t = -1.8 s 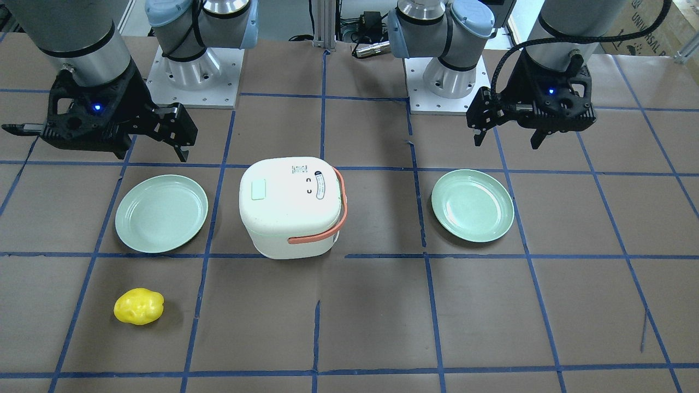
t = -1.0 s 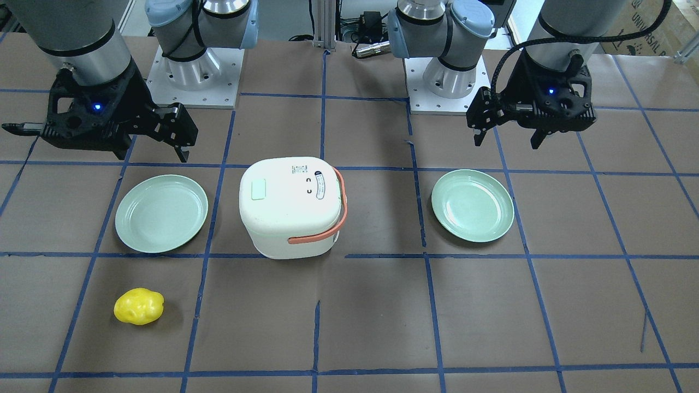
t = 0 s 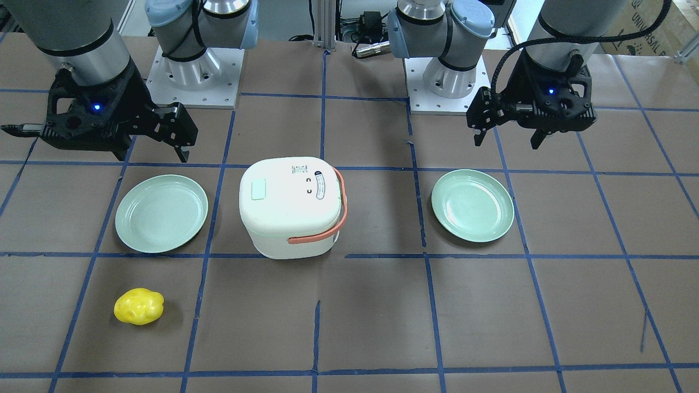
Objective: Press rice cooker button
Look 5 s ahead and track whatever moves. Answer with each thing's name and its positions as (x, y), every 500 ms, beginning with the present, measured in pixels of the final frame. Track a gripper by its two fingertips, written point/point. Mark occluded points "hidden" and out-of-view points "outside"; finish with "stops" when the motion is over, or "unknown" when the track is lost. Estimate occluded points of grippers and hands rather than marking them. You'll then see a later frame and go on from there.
robot's right gripper: (184, 159)/(126, 158) (191, 160)/(134, 160) (196, 166)/(147, 161) (219, 170)/(210, 170) (239, 179)/(237, 179) (245, 184)/(242, 185) (246, 187)/(244, 187) (252, 186)/(250, 186) (255, 188)/(253, 189) stops

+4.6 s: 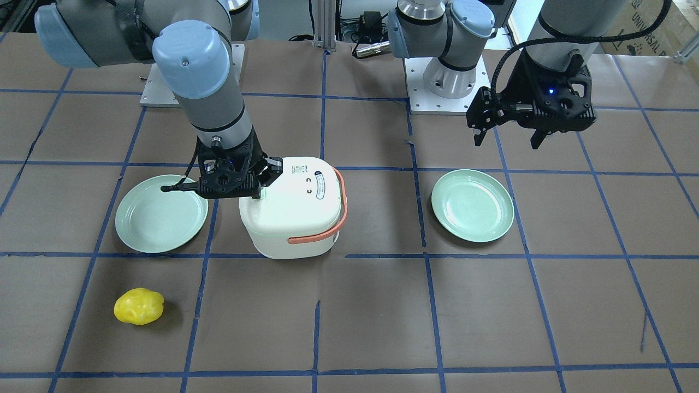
robot's right gripper: (258, 193)/(256, 193) (258, 193)/(255, 193) (258, 193)/(255, 193) (258, 192)/(254, 193) (260, 188)/(234, 190) (233, 187)/(176, 188) (172, 179)/(110, 177) (166, 170)/(104, 167) (178, 167)/(117, 166) stops

